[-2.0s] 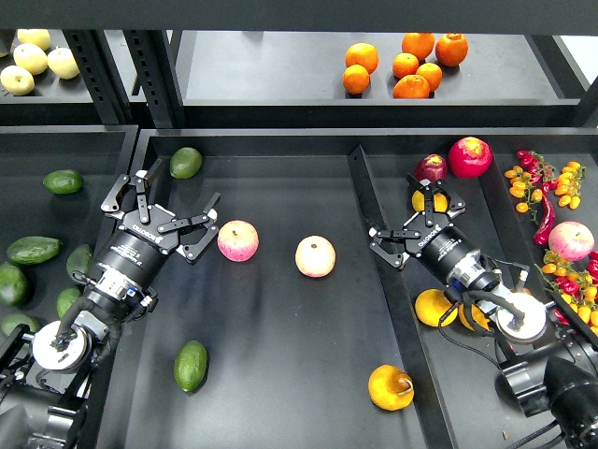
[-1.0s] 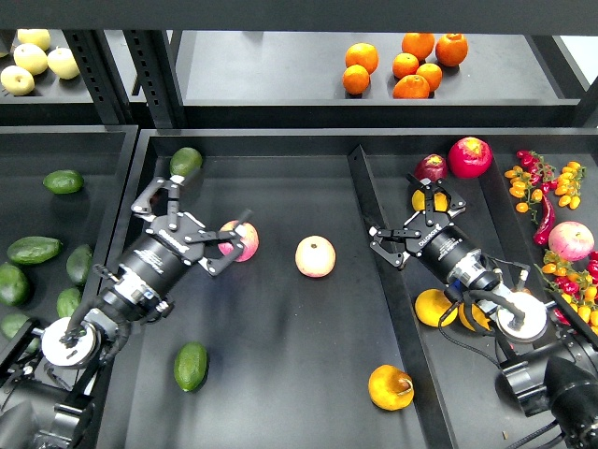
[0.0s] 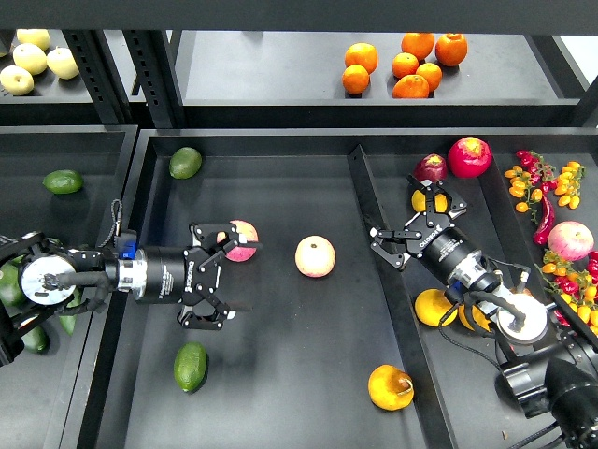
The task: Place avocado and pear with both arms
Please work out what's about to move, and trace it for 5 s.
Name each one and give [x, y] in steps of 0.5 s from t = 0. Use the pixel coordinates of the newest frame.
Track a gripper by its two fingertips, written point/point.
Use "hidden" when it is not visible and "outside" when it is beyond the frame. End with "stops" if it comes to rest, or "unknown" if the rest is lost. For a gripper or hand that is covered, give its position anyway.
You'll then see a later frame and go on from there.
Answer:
green avocado: [191, 366] [191, 366] [191, 366] [191, 366] [191, 366] [191, 366] [191, 366] [191, 366] [194, 365] [174, 326] [138, 281]
left gripper: [261, 245]/[250, 308] [247, 289]/[222, 341] [212, 316]/[174, 352] [204, 330]/[161, 359] [210, 342]/[167, 368] [214, 351]/[170, 377] [219, 360]/[176, 384] [216, 365]/[174, 388] [212, 363]/[181, 379] [190, 322]/[161, 338] [155, 274]/[127, 291]

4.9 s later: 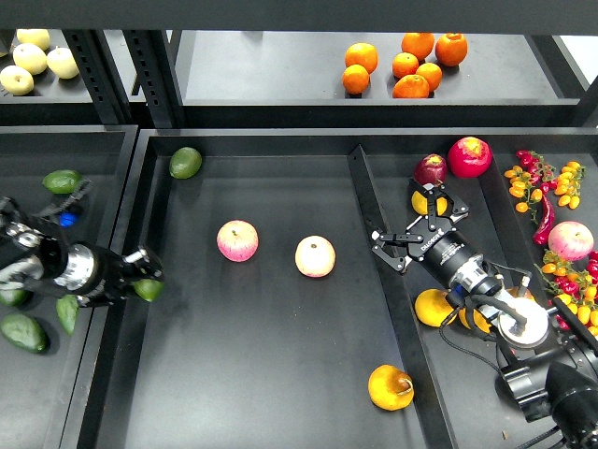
green avocado: [145, 283] [81, 257] [62, 253] [13, 280] [16, 317] [20, 326] [39, 330] [46, 333] stops
left gripper: [162, 277]/[134, 294] [99, 246]/[71, 268] [80, 241]/[49, 263] [30, 266]/[0, 291] [33, 305]/[9, 331] [37, 314]/[13, 341] [43, 311]/[15, 344] [43, 305]/[10, 346] [50, 244]/[23, 298] [78, 193]/[74, 255] [119, 192]/[135, 246]

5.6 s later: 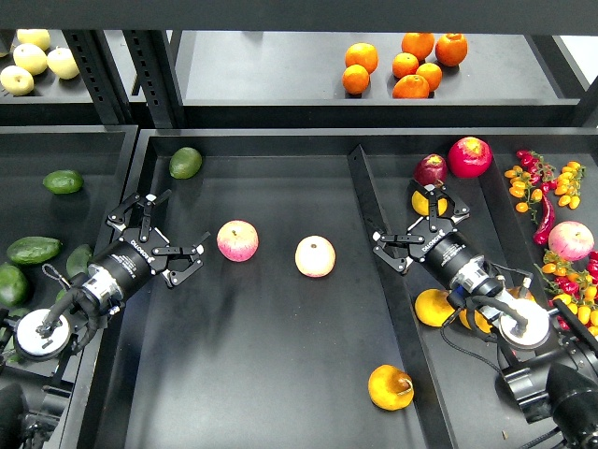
left gripper: [170, 192]/[208, 235] [155, 184]/[204, 220] [158, 189]/[206, 224] [162, 196]/[207, 231] [164, 196]/[210, 232] stops
right gripper: [412, 181]/[368, 222] [407, 178]/[367, 224] [396, 184]/[376, 242] [442, 204]/[448, 262] [429, 251]/[449, 304] [422, 290]/[449, 340] [399, 334]/[427, 385] [394, 346]/[421, 397] [388, 356]/[415, 406] [388, 364]/[411, 405] [388, 372]/[402, 400]

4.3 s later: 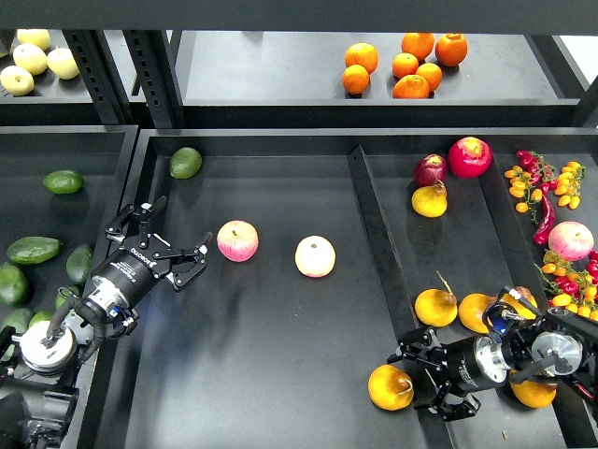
yellow pear: [391, 387] [389, 387] [387, 381] [378, 360] [413, 315] [447, 315] [467, 343] [466, 361] [462, 373] stops
right gripper: [388, 361]/[414, 407] [388, 369]/[405, 401] [388, 368]/[398, 393] [380, 347]/[388, 373] [418, 303]/[422, 330] [452, 303]/[455, 329] [472, 330]/[474, 356] [470, 347]/[474, 373] [466, 356]/[471, 388] [463, 340]/[471, 392] [462, 301]/[466, 359]

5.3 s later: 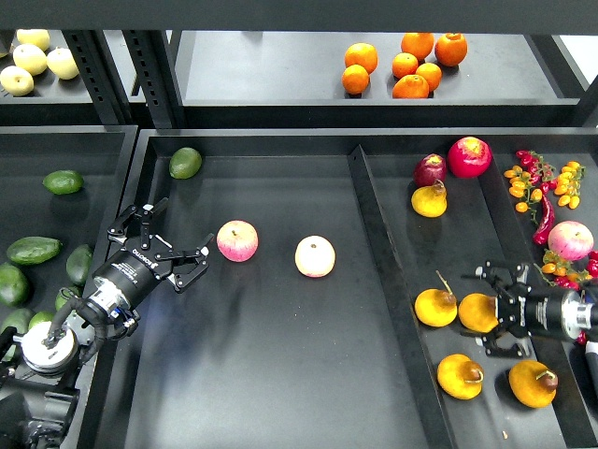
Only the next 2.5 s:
left gripper: [167, 198]/[213, 235] [166, 194]/[212, 229] [164, 189]/[212, 223] [164, 185]/[212, 219] stops
right gripper: [462, 276]/[461, 333] [433, 235]/[419, 289] [393, 208]/[365, 259] [377, 192]/[339, 236] [407, 188]/[363, 227] [411, 183]/[367, 222]

